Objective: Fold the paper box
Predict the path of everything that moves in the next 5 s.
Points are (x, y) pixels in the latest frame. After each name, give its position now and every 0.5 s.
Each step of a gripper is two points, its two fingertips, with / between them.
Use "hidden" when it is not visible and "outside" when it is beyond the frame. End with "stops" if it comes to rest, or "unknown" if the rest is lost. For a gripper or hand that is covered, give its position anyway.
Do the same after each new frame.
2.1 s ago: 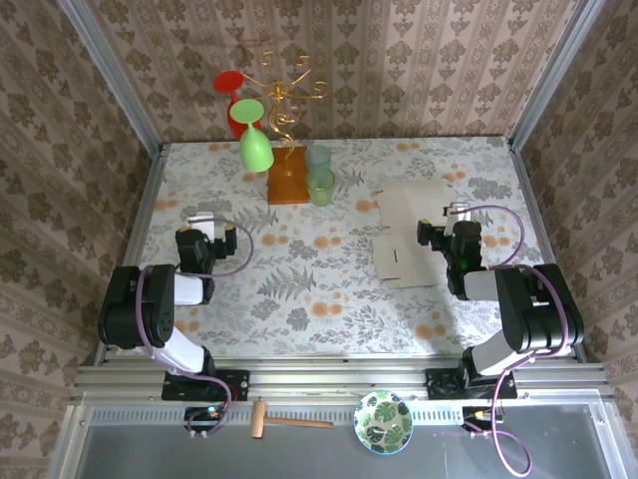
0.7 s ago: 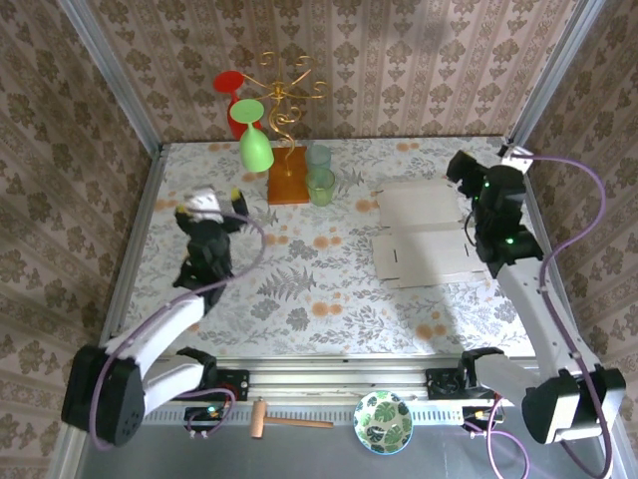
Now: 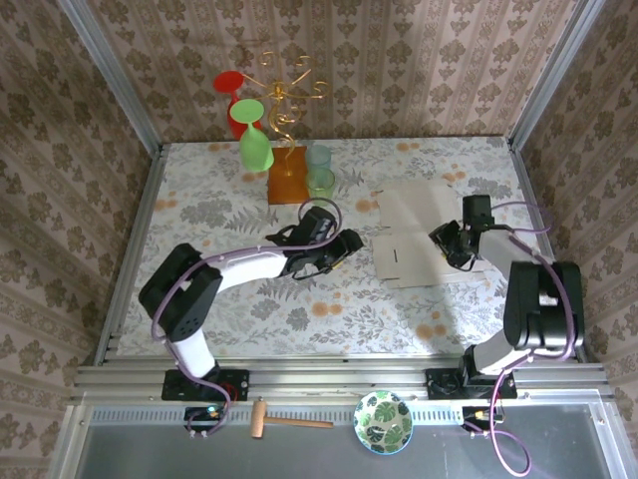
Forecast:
white paper box: (425, 237) (399, 235) (393, 235) (393, 235) (393, 236) (392, 234) (391, 233) (391, 232) (391, 227) (402, 204) (397, 213)
robot's left gripper: (342, 259)/(359, 246) (346, 276)/(359, 259) (342, 274)/(347, 259) (343, 267)/(346, 256) (338, 260)/(338, 260) (336, 250)/(336, 250) (335, 249)/(335, 249) (335, 248)/(335, 247) (336, 246)/(336, 246) (322, 244)/(329, 228) (272, 208)/(283, 196)
robot's right gripper: (433, 239)/(442, 252) (407, 244)/(412, 256) (399, 244)/(402, 257) (398, 244)/(401, 257) (396, 244)/(399, 257) (421, 236)/(427, 259) (423, 261)/(429, 289) (403, 263)/(405, 288) (401, 265)/(401, 276) (415, 238)/(415, 238) (435, 196)/(435, 196)

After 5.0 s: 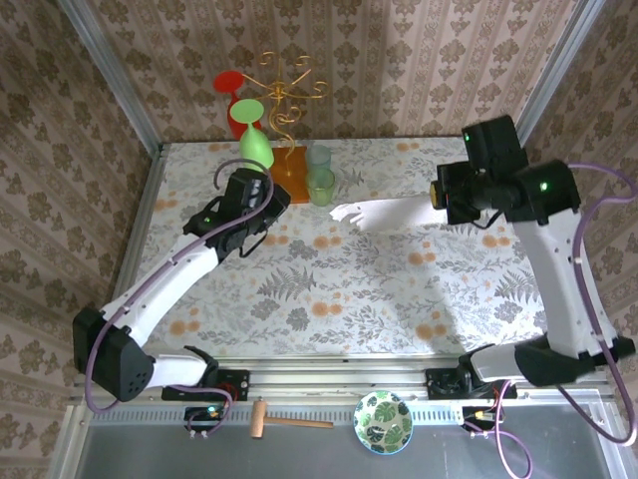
white paper box: (397, 213) (404, 254) (397, 260) (394, 259) (391, 258) (389, 257) (388, 257) (387, 258) (384, 261) (375, 272) (374, 270)
robot's left gripper: (271, 208)/(282, 196) (285, 200)/(298, 191) (327, 210)/(339, 198) (336, 209)/(346, 196) (341, 212)/(351, 199) (326, 204)/(337, 190) (343, 214)/(352, 202) (347, 212)/(351, 205) (348, 212)/(348, 212) (342, 218)/(342, 217) (339, 216)/(339, 216)
robot's right gripper: (435, 195)/(435, 195) (419, 201)/(419, 201) (413, 207)/(413, 207) (412, 208)/(412, 208) (409, 205)/(409, 205) (409, 205)/(409, 205) (409, 205)/(409, 205) (408, 208)/(408, 208) (406, 208)/(406, 208) (393, 209)/(393, 226) (380, 210)/(379, 219)

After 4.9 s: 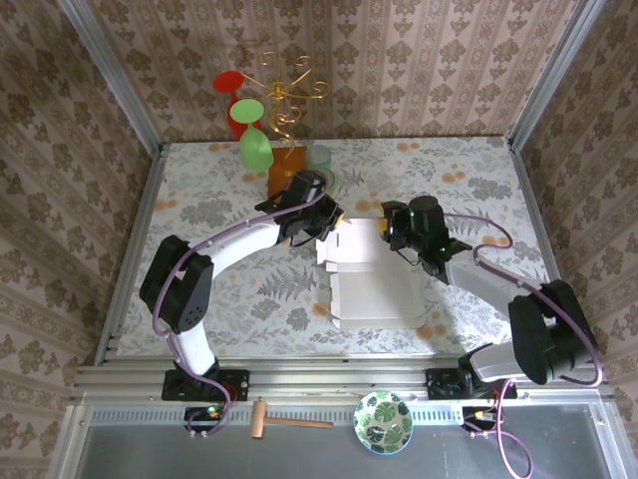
white paper box: (375, 270) (373, 268) (373, 265) (375, 255) (379, 242) (379, 242) (379, 242) (380, 241) (382, 244) (382, 251) (383, 253)
robot's left gripper: (341, 217)/(341, 217) (338, 214)/(339, 214) (337, 215)/(337, 214) (312, 211)/(319, 198) (308, 243)/(308, 242) (331, 235)/(332, 232) (336, 235)/(338, 228) (335, 241)/(342, 234) (298, 230)/(308, 222) (285, 236)/(290, 232) (319, 242)/(326, 242)
robot's right gripper: (381, 208)/(381, 220) (377, 211)/(376, 221) (374, 209)/(373, 213) (383, 202)/(383, 202) (390, 193)/(390, 193) (394, 195)/(394, 195) (394, 193)/(394, 193) (393, 193)/(393, 193) (390, 193)/(390, 193) (381, 204)/(381, 204) (380, 204)/(380, 204)

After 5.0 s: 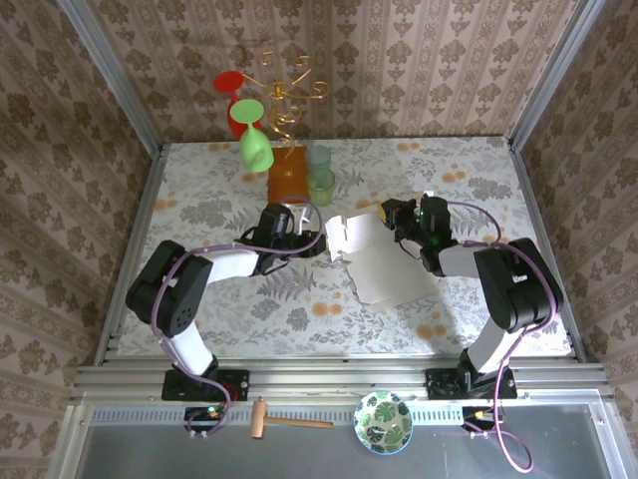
white paper box: (383, 253) (385, 253) (387, 252) (386, 245) (385, 237) (371, 228) (371, 228) (371, 227) (371, 226) stops
robot's left gripper: (319, 241)/(326, 241) (336, 238)/(343, 240) (337, 238)/(346, 242) (342, 237)/(352, 242) (331, 230)/(343, 235) (315, 225)/(328, 228) (320, 228)/(332, 232) (324, 227)/(334, 230) (328, 224)/(336, 226) (327, 218)/(336, 220) (329, 213)/(330, 213)
robot's right gripper: (380, 204)/(380, 204) (380, 203)/(380, 203) (377, 202)/(377, 202) (379, 204)/(379, 204) (374, 194)/(374, 194) (361, 191)/(361, 191) (360, 192)/(360, 192) (360, 192)/(360, 192) (362, 190)/(362, 190) stops

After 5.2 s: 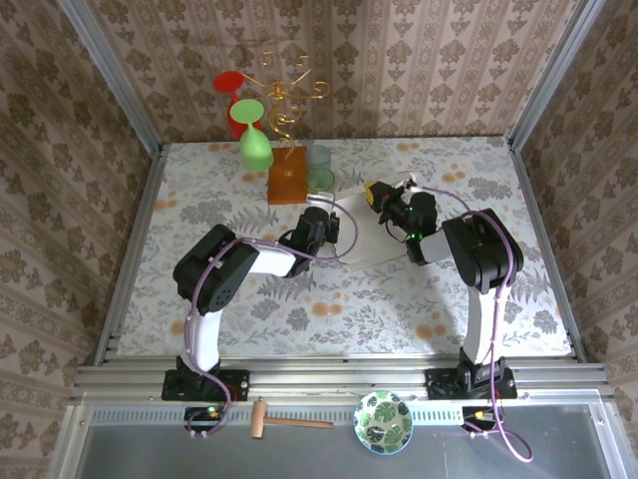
white paper box: (371, 221) (370, 220) (369, 219) (362, 214) (353, 208) (337, 225) (328, 245) stops
robot's left gripper: (329, 212)/(330, 212) (328, 207)/(333, 208) (328, 204)/(329, 205) (323, 205)/(324, 205) (316, 207)/(318, 207) (292, 216)/(293, 216) (280, 232)/(282, 232) (281, 233)/(282, 234) (285, 228)/(286, 229) stops
robot's right gripper: (365, 186)/(365, 186) (365, 184)/(365, 184) (363, 185)/(363, 185) (359, 186)/(359, 186) (360, 188)/(359, 197) (389, 174)/(392, 188) (366, 179)/(373, 187) (354, 193)/(362, 199) (352, 187)/(360, 194) (356, 179)/(364, 184) (353, 185)/(361, 191)

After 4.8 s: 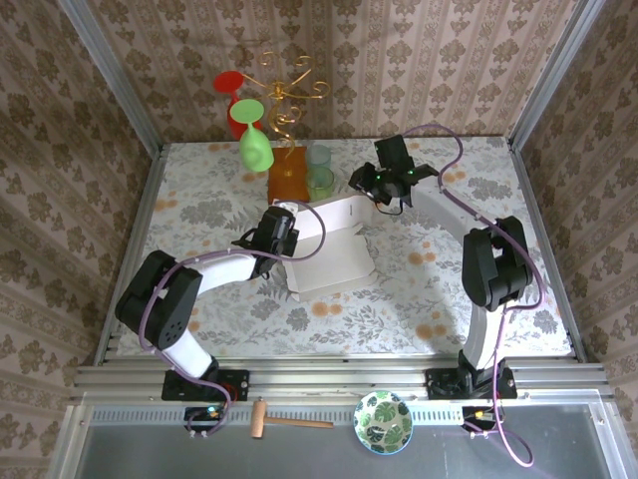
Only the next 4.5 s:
white paper box: (328, 245) (328, 244) (328, 244) (328, 244) (326, 244) (323, 241) (320, 238) (319, 238) (310, 231) (323, 213)
robot's left gripper: (283, 229)/(284, 229) (283, 228)/(284, 228) (283, 227)/(285, 228) (283, 227)/(284, 227) (284, 226)/(285, 226) (284, 225)/(285, 226) (276, 223)/(277, 223) (277, 219)/(278, 220) (267, 209)/(269, 210) (281, 189)/(282, 190)
robot's right gripper: (354, 183)/(362, 188) (353, 193)/(361, 198) (348, 193)/(356, 199) (348, 193)/(350, 195) (365, 195)/(372, 205) (380, 221)/(382, 226) (381, 196)/(386, 199) (379, 200)/(385, 202) (387, 195)/(394, 197) (398, 172)/(406, 171)

